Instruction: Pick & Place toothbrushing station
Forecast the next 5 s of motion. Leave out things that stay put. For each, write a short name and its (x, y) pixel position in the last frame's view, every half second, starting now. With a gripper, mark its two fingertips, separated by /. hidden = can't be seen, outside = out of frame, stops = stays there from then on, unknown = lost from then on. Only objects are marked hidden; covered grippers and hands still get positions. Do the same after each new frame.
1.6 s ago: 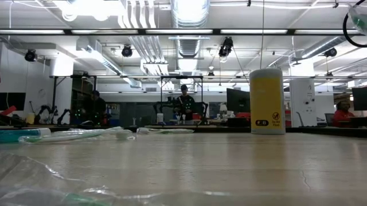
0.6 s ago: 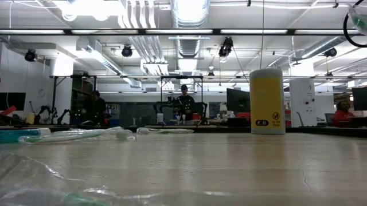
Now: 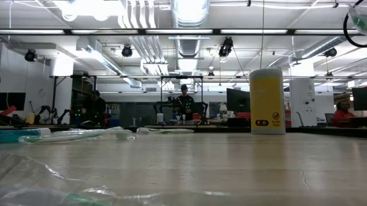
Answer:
robot's left gripper: outside outside (159, 10)/(158, 6) stops

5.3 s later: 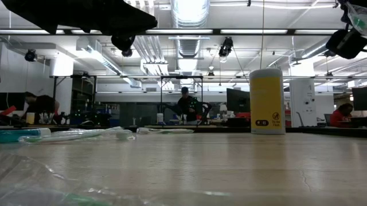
robot's right gripper: outside outside outside (273, 0)/(273, 5) outside/(277, 2) outside outside outside outside outside outside

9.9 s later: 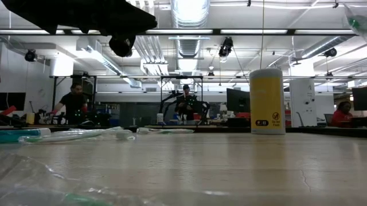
clear acrylic organizer: hidden hidden (331, 118) (277, 118) (240, 118) (218, 118) (208, 118) stops
pair of wrapped green toothbrushes: (357, 24) (322, 61) (279, 91) (208, 92) (178, 94) (161, 94) (153, 93) stops
blue mouthwash bottles: hidden hidden hidden (278, 110) (240, 111) (221, 112) (213, 113) stops
blue and white toothbrush: hidden hidden hidden (311, 87) (267, 92) (243, 93) (232, 93) stops
robot's right gripper: outside outside outside outside (320, 89)/(316, 94) (286, 94)/(284, 98) (259, 77)/(257, 82) (293, 58)/(292, 62) (351, 3)/(346, 9) (304, 14)/(302, 19) (313, 8)/(310, 16)

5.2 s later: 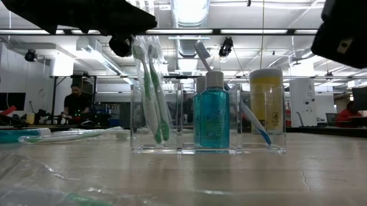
green toothbrush in long plastic wrapper: (86, 196) (86, 196) (86, 196) (86, 196) (86, 196) (86, 196) (76, 197) (98, 195) (175, 158) (198, 81) (183, 72)
robot's right gripper: (329, 22)/(326, 30) outside outside outside outside outside outside outside outside outside outside

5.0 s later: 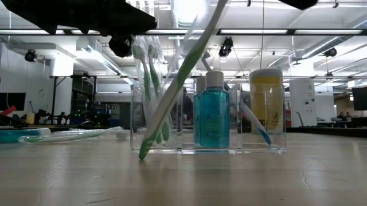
green toothbrush in long plastic wrapper: (183, 72) (177, 69) (163, 73) (150, 90) (137, 106) (123, 122) (108, 138) (105, 141) (104, 139) (106, 148) (106, 150)
robot's right gripper: outside outside outside outside outside (287, 1)/(287, 1) (285, 60)/(285, 60) (284, 60)/(284, 60) (289, 14)/(286, 22) (280, 8)/(274, 33) outside

